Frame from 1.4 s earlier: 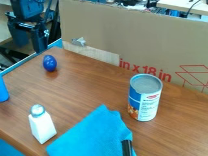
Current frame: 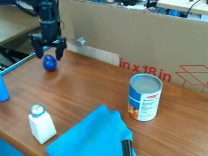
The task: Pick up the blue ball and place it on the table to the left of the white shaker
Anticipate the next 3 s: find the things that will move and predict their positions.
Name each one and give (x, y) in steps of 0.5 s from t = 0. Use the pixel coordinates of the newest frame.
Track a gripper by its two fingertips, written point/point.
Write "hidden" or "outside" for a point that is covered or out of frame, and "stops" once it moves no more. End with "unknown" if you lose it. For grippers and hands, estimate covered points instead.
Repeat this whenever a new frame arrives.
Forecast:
blue ball: (50, 63) (42, 68) (33, 73) (25, 78) (21, 90) (18, 104) (17, 108)
black robot gripper: (40, 58)/(58, 60) (32, 65)/(51, 68) (25, 72)/(44, 77) (17, 79)/(37, 85) (14, 91)/(33, 98) (12, 104)/(29, 113) (12, 105)/(30, 114)

